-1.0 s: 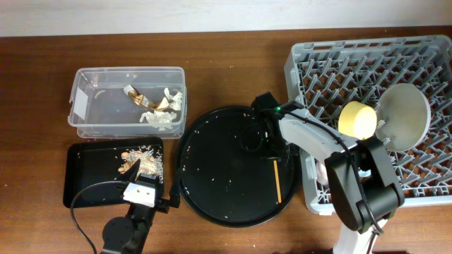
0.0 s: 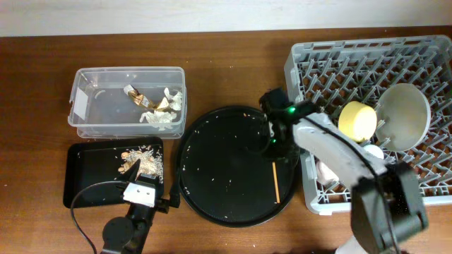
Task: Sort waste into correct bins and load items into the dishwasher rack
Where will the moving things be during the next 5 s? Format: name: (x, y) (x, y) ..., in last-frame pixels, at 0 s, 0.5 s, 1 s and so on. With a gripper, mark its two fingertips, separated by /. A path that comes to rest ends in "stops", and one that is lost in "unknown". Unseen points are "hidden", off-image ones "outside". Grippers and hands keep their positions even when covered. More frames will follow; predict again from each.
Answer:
wooden chopstick: (273, 157) (276, 156) (315, 97) (311, 115) stops
robot's right gripper: (271, 159)/(281, 157) (276, 163)/(276, 163) (313, 99)/(313, 99) (312, 92)/(333, 89) (326, 167)/(372, 148) (349, 151)/(403, 137) (319, 164)/(359, 156) (309, 159)/(347, 152) stops

